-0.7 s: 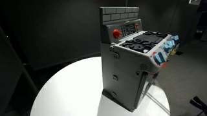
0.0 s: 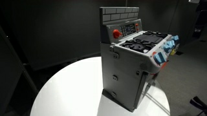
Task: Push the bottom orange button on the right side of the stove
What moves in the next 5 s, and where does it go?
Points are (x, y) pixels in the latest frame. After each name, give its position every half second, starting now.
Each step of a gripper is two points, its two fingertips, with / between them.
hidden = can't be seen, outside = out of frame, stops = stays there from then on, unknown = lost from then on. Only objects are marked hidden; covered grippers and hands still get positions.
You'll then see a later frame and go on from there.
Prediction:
black robot gripper: (194, 37)/(198, 37) (185, 30)/(191, 31) (176, 28)/(184, 28) (168, 28)/(177, 28) (160, 27)/(170, 28) (157, 27)/(167, 28) (152, 27)/(162, 28) (146, 28)/(156, 28) (144, 29)/(154, 29) (141, 30)/(151, 30) (140, 30)/(150, 30)

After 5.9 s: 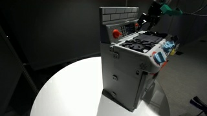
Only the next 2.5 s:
black robot gripper: (138, 30)/(148, 30) (140, 30)/(151, 30) (148, 27)/(159, 28) (161, 24)/(171, 24) (173, 20)/(183, 20) (184, 17)/(193, 17)

